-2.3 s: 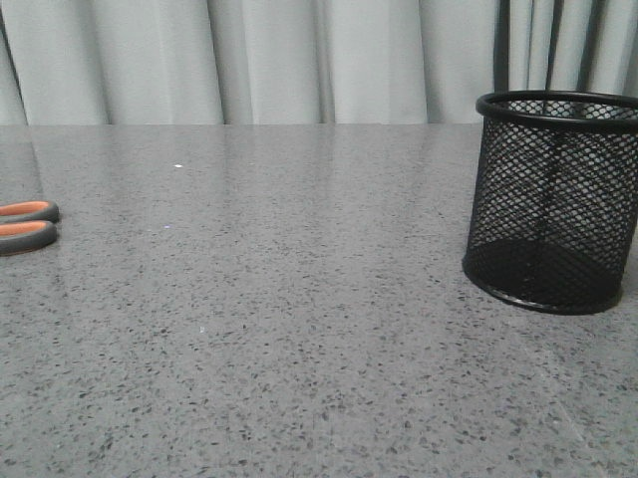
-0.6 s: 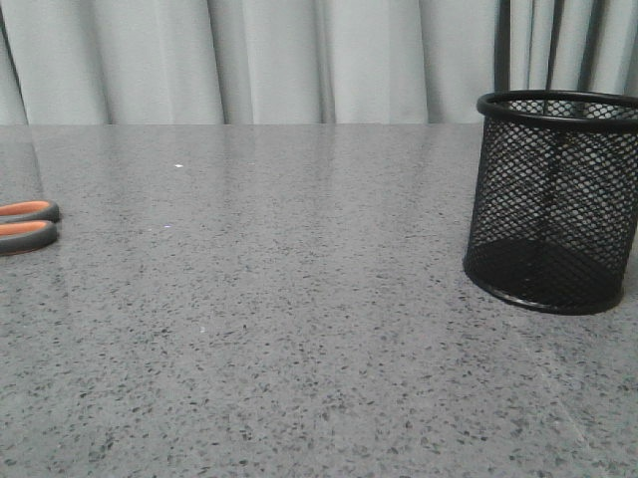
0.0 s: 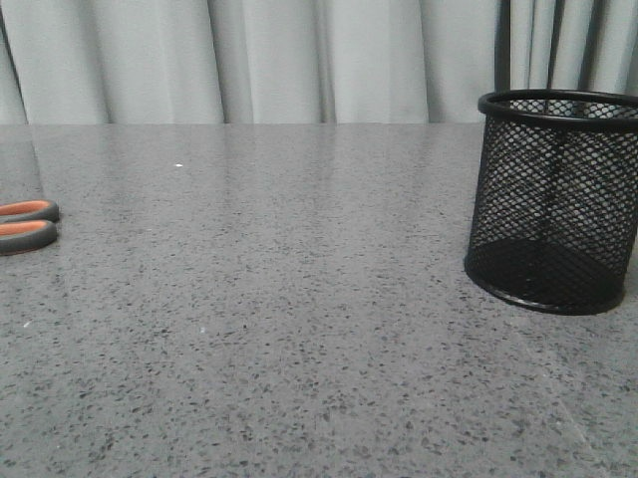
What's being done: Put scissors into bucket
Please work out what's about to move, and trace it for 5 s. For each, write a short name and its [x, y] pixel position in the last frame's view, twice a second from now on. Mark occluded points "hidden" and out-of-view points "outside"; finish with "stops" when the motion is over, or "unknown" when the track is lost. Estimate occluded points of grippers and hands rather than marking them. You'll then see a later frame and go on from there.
grey and orange scissors: [24, 227] [24, 227] [24, 227] [24, 227] [24, 227] [24, 227] [24, 227] [25, 226] [26, 225] [32, 226] [65, 106]

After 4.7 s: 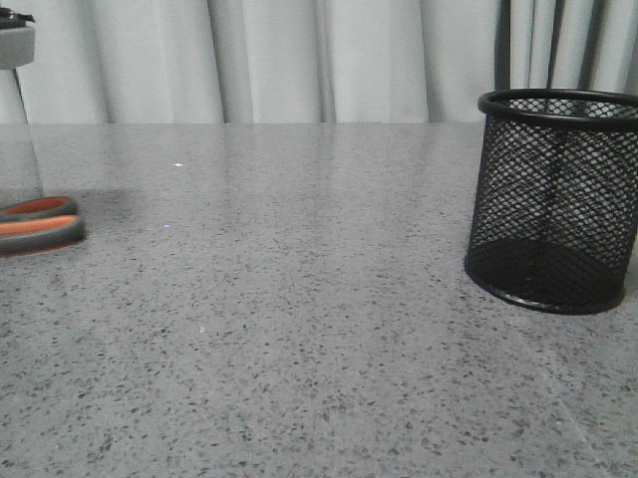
grey and orange scissors: [36, 226] [85, 26] hidden hidden hidden hidden hidden [600, 68] [584, 143] [581, 162] [580, 164]

